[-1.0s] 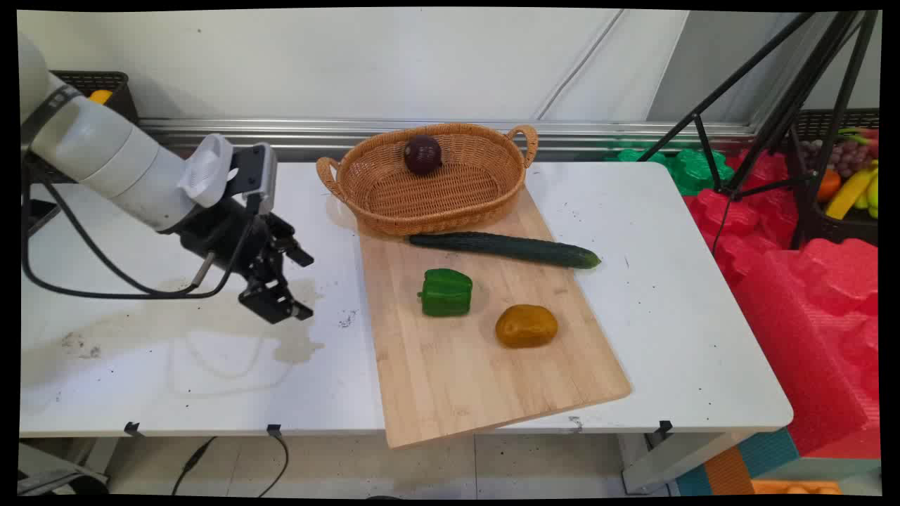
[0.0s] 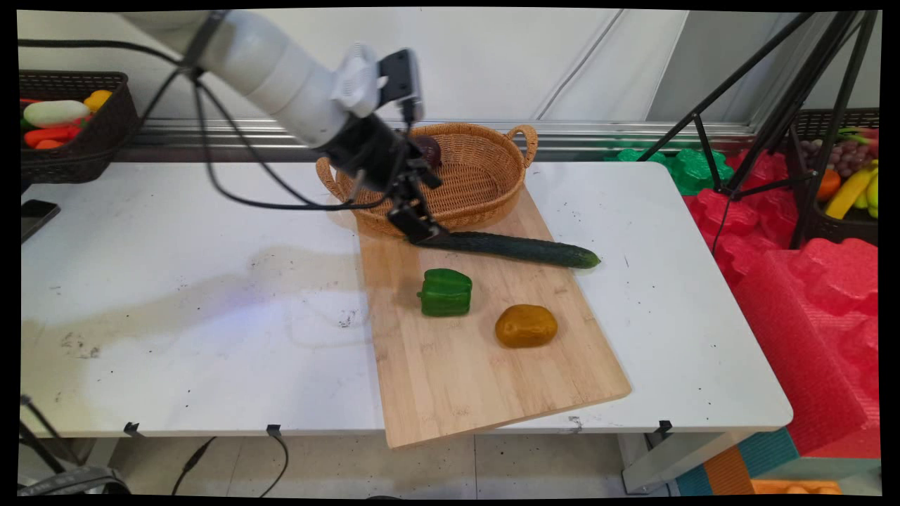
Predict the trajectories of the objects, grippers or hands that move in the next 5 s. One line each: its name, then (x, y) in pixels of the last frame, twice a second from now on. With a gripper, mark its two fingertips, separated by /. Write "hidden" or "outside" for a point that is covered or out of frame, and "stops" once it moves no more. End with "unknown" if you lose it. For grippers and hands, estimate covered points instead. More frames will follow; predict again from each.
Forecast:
dark green cucumber: (509, 249) (509, 249) (509, 249) (509, 248) (508, 247) (506, 245) (511, 212) (507, 144) (477, 79) (451, 72) (430, 104)
black robot gripper: (443, 233)/(439, 183) (497, 238)/(492, 190) (526, 257)/(522, 212) (536, 274)/(532, 231) (536, 273)/(534, 235) (537, 272)/(535, 238) (543, 240)/(542, 206) (546, 165)/(538, 134) (529, 88)/(513, 59) (508, 65)/(489, 40) (485, 90)/(465, 67)

